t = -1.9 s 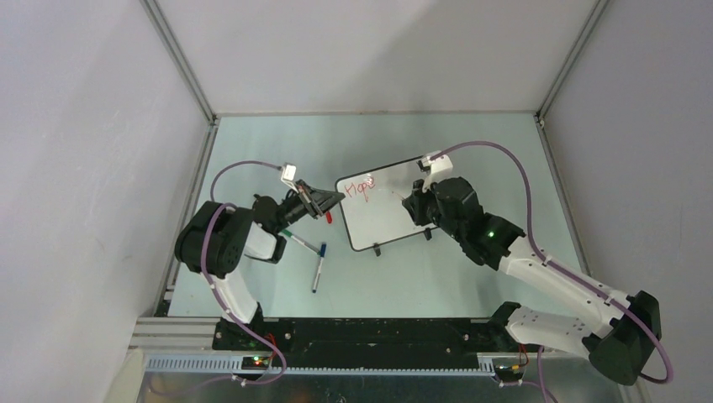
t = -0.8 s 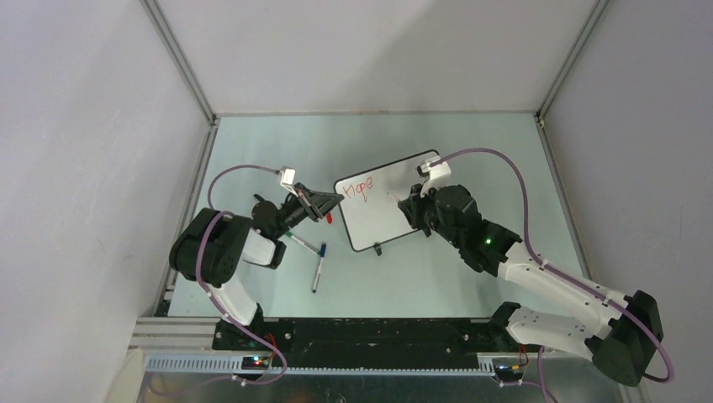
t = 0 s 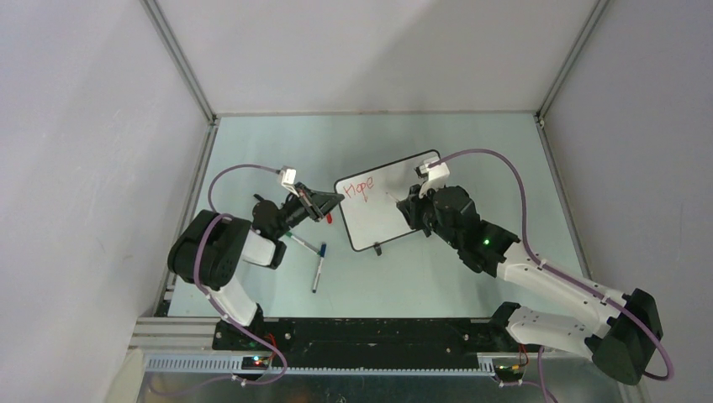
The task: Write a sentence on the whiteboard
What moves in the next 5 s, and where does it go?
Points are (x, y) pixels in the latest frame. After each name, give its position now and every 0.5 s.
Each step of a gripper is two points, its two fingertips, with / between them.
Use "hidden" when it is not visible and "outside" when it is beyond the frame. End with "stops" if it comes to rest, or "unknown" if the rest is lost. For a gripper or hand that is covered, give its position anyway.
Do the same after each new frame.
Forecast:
small black-framed whiteboard: (393, 200) (394, 200) (395, 199) (396, 199) (396, 199) (396, 199) (397, 198) (399, 199) (399, 203) (398, 212) (400, 215)
red marker: (400, 204) (401, 203) (403, 203) (403, 196) (405, 191) (432, 177) hidden hidden hidden hidden hidden
robot's right gripper: (400, 203)/(401, 202) (400, 203)/(401, 202) (403, 201)/(404, 201) (403, 191)/(404, 190) (404, 191)/(406, 190) (410, 182)/(411, 182) (474, 160)/(476, 161) (464, 182)/(465, 183) (456, 198)/(457, 199) (456, 205)/(457, 205) (462, 208)/(463, 208)

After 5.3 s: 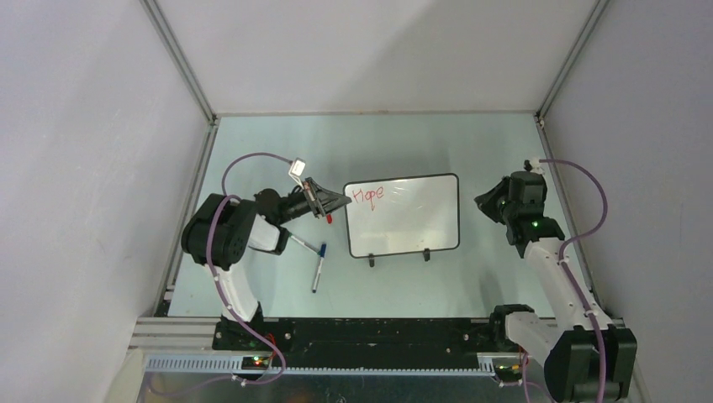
red marker: hidden (450, 178) (416, 191) (407, 200) stops
robot's right gripper: (478, 199)/(479, 200) (450, 178)/(452, 178) (415, 191)/(416, 190) (405, 201)/(407, 200) (405, 199)/(406, 199) (406, 198)/(408, 197) (415, 201)/(416, 201) (416, 201)/(418, 201) (411, 199)/(413, 199) stops

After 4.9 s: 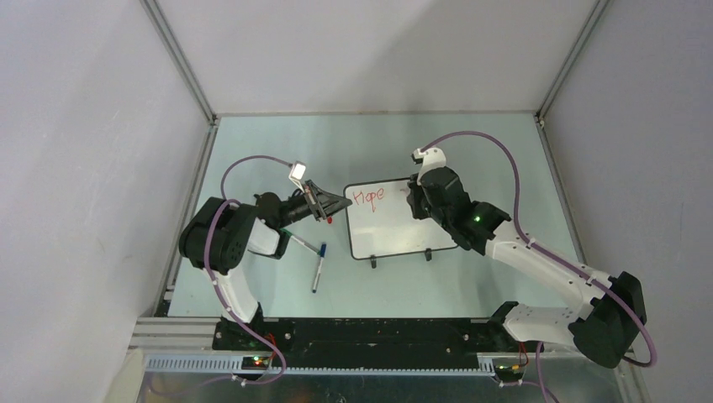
red marker: (411, 198) (404, 204) (392, 216) (385, 217) (382, 217) (382, 215) (382, 214) (382, 215) (383, 219) (383, 217) (382, 212)
robot's right gripper: (410, 198)/(412, 197) (407, 200)/(408, 200) (390, 217)/(392, 217) stops

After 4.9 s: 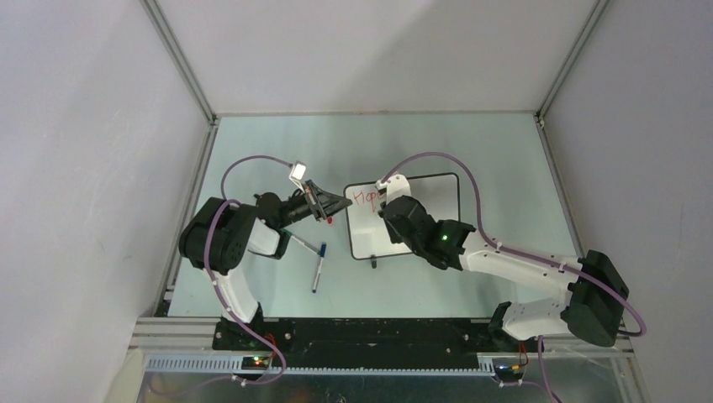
red marker: (382, 213) (382, 212) (384, 210) (387, 209) (390, 209) (390, 214) (394, 212) stops

